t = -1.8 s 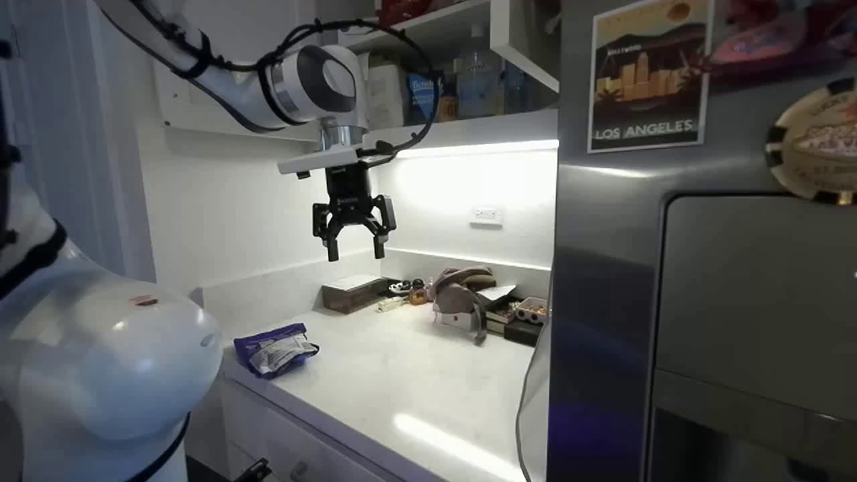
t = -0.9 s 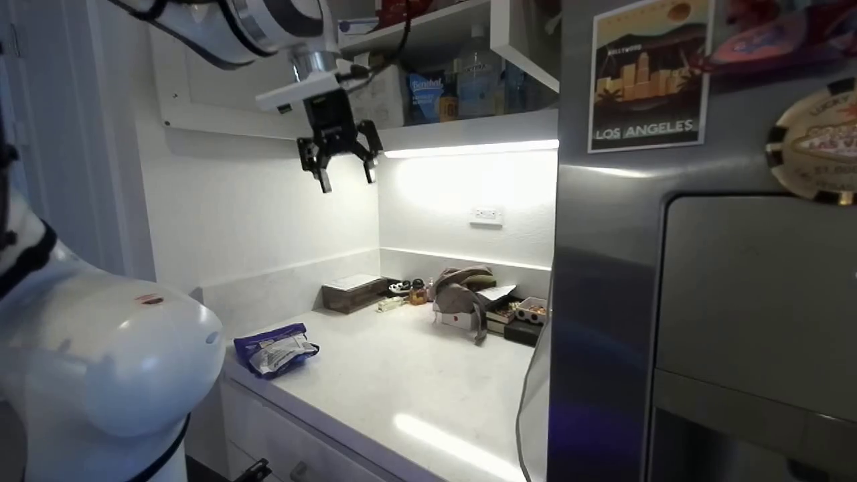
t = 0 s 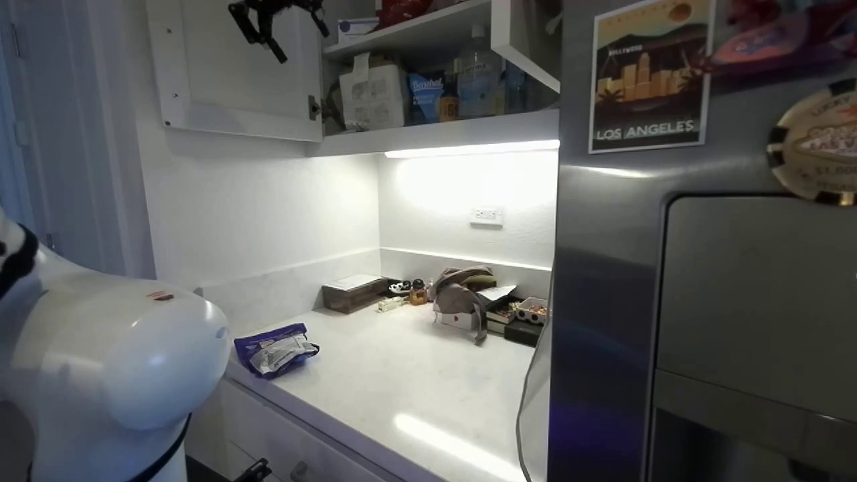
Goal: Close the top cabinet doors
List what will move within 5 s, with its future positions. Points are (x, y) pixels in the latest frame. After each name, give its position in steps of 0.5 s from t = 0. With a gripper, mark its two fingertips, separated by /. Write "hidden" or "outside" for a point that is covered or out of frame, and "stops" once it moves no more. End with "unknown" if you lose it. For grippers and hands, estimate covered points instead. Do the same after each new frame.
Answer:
gripper: (327, 39)/(287, 62) outside outside outside outside outside outside outside outside outside outside

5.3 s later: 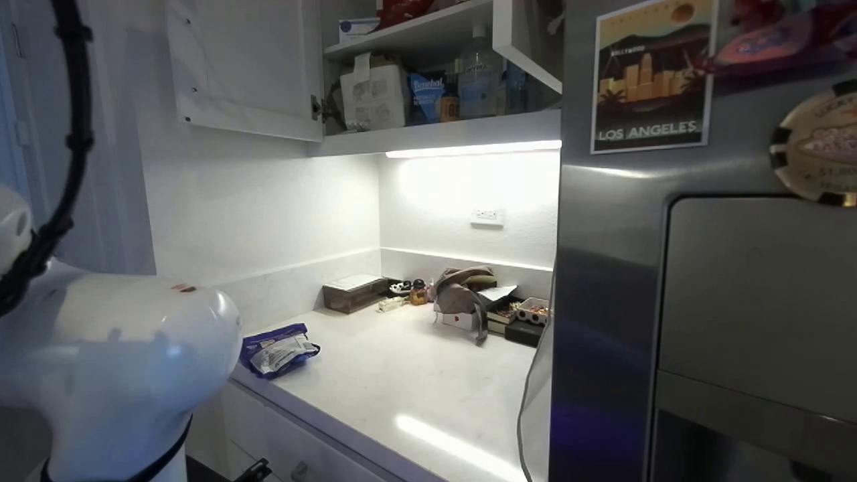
white cabinet door with metal handle: (248, 66) (262, 66) (289, 66) (304, 66) (304, 66) (304, 66) (304, 66) (304, 66) (307, 66) (324, 66) (342, 66)
gripper: outside outside outside (323, 23)/(309, 33) outside/(275, 24) outside/(215, 13) outside outside outside (316, 1)/(316, 2) (353, 3)/(353, 3)

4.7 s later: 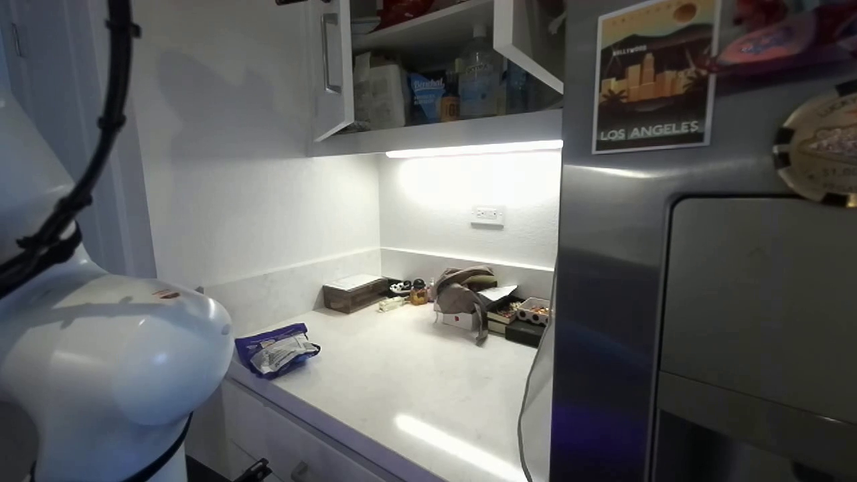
white cabinet door with metal handle: (332, 66) (351, 66) (365, 67) stops
gripper: outside (372, 6)/(372, 7) (390, 15)/(390, 15) (394, 18)/(394, 19) (390, 29)/(390, 29) (357, 39)/(357, 39) (313, 20)/(313, 20) (275, 11)/(275, 12) (252, 23)/(252, 23) (251, 68)/(251, 68) (241, 94)/(241, 94)

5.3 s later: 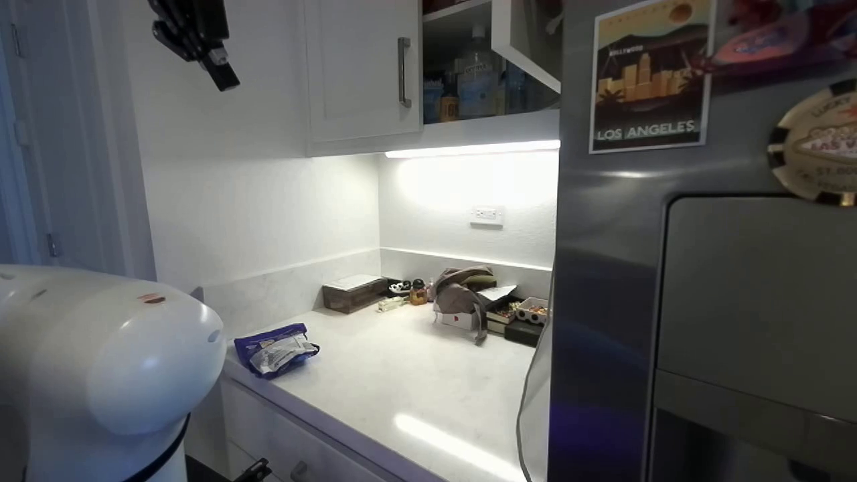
white cabinet door with metal handle: (529, 37) (529, 37) (529, 37) (529, 37) (529, 37) (529, 37) (529, 37) (529, 37) (515, 40) (487, 48) (474, 53)
gripper: (234, 88)/(233, 88) (236, 69)/(235, 69) (291, 41)/(274, 62) outside/(312, 35) outside outside outside outside outside outside outside/(375, 32)

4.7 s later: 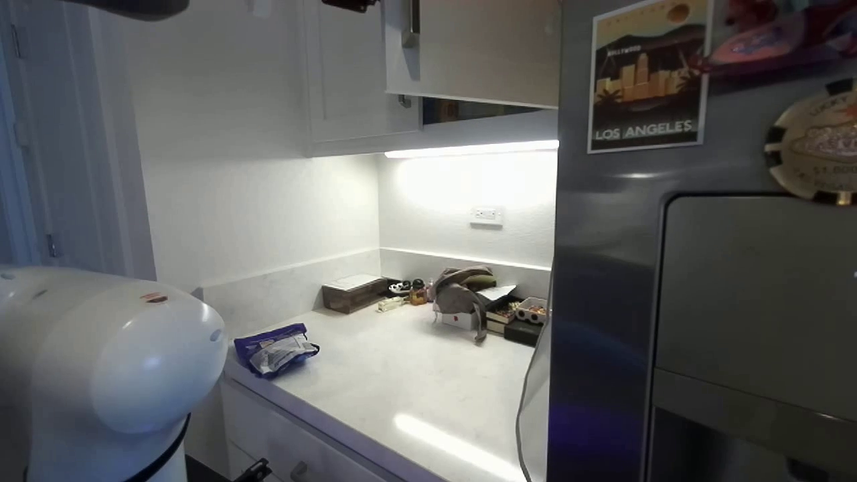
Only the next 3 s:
gripper: outside/(402, 5) (395, 17)/(360, 47) (380, 50)/(341, 61) (357, 49)/(314, 58) (360, 4)/(315, 25) outside (422, 9)/(422, 9)

